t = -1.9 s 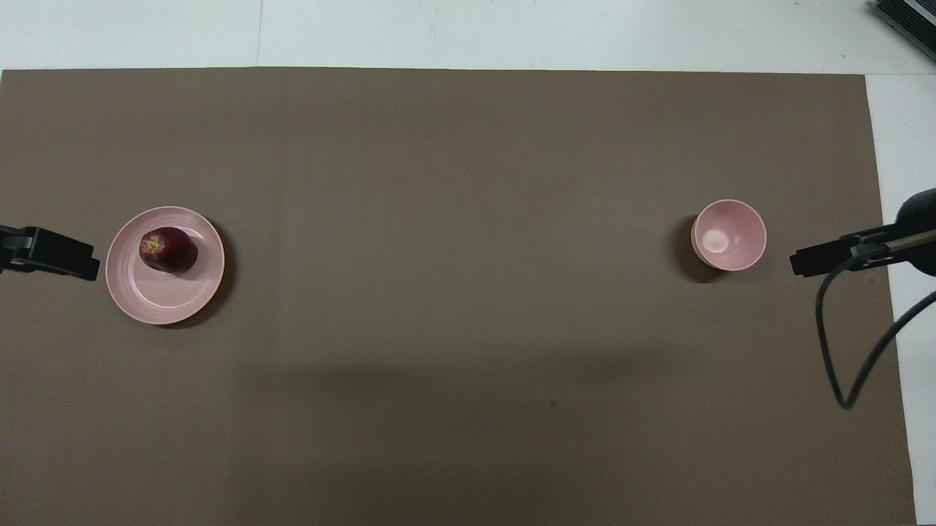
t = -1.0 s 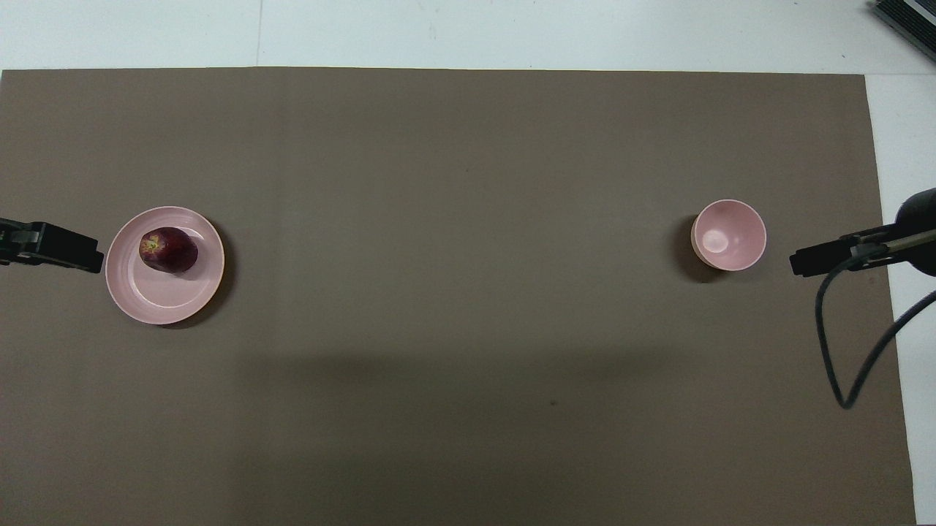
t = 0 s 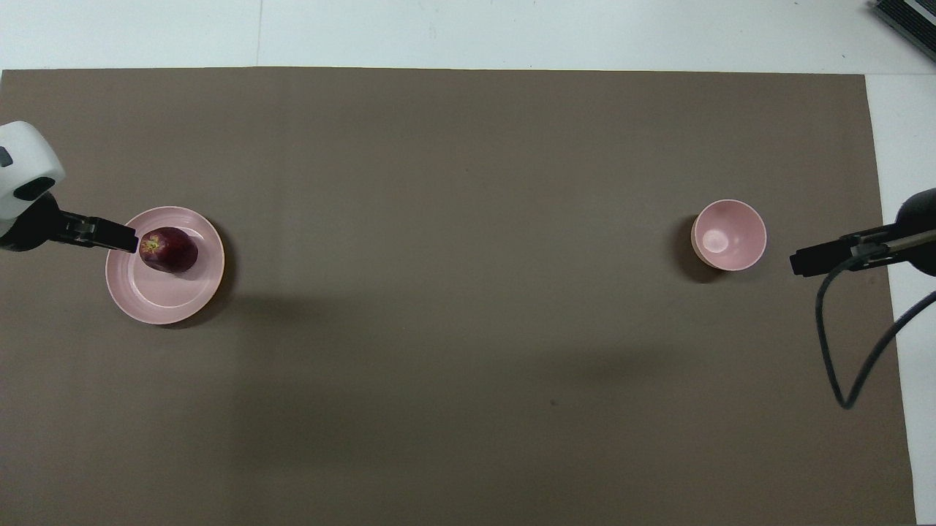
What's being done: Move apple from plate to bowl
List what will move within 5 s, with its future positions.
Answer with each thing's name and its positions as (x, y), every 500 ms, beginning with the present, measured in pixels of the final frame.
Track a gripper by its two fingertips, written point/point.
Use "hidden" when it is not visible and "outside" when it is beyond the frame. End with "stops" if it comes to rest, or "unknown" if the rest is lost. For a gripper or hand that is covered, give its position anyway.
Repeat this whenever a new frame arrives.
dark red apple: (168, 250) (168, 250) (168, 250) (168, 250) (168, 250) (168, 250) (164, 242) (138, 211) (130, 216) (170, 219) (293, 240)
robot's left gripper: (127, 243)/(59, 234) (153, 238)/(94, 230) (179, 239)/(125, 232) (187, 248)/(135, 242) (187, 249)/(135, 243) (193, 251)/(144, 245) (188, 246)/(146, 241) (165, 211)/(119, 205) (153, 215)/(104, 211) (225, 210)/(182, 234) (320, 220)/(285, 257)
robot's right gripper: (870, 251)/(796, 267) (870, 251)/(796, 267) (870, 251)/(796, 267) (870, 252)/(796, 267) (864, 253)/(790, 269) (853, 264)/(779, 275) (785, 327)/(720, 340) (715, 338)/(656, 331) (653, 328)/(610, 308) (621, 330)/(591, 307) (596, 307)/(581, 275)

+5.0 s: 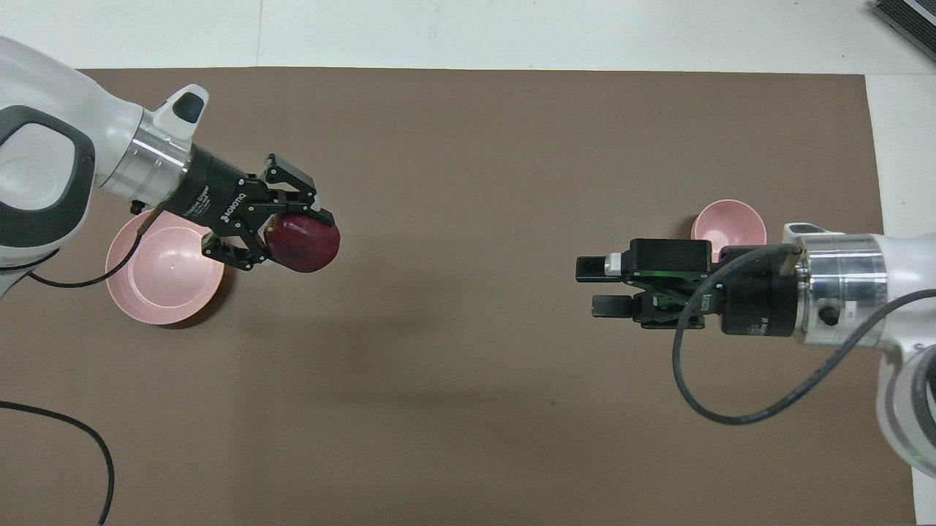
dark red apple: (303, 241) (386, 246) (446, 269) (491, 288) (510, 294) (508, 296) (511, 293) (575, 286) (651, 281) (712, 262) (733, 237)
robot's left gripper: (325, 221)/(291, 258) (411, 219)/(383, 274) (470, 235)/(452, 301) (512, 255)/(500, 322) (530, 259)/(519, 326) (526, 262)/(517, 329) (521, 252)/(509, 336) (463, 229)/(452, 306) (410, 230)/(389, 294) (363, 236)/(322, 280) (284, 227)/(229, 247)
robot's right gripper: (591, 307)/(578, 275) (543, 311)/(537, 284) (501, 314)/(493, 286) (500, 312)/(494, 283) (500, 312)/(494, 283) (494, 309)/(488, 285) (497, 306)/(493, 279) (552, 293)/(543, 266) (657, 306)/(631, 286) (737, 258)/(696, 252) (756, 236)/(713, 240)

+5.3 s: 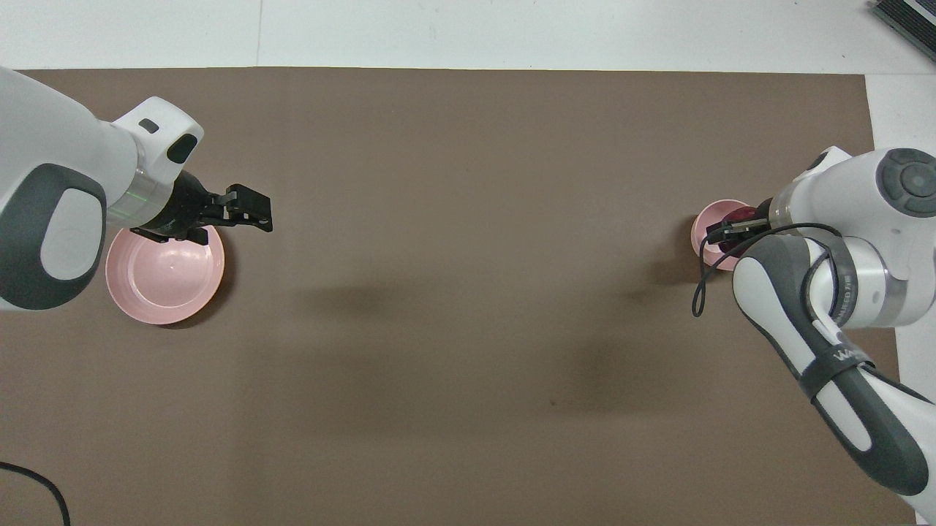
robot's left gripper: (252, 221)/(190, 228) (193, 208)/(120, 204) (132, 209)/(53, 204) (80, 222)/outside (67, 224)/outside (68, 225)/outside (78, 226)/outside stops
robot's right gripper: (757, 236)/(714, 240) (751, 238)/(709, 242) (744, 240)/(704, 244) (745, 240)/(704, 244) (757, 230)/(705, 235) (800, 214)/(738, 220) (883, 238)/(807, 244) (913, 254)/(832, 258) stops

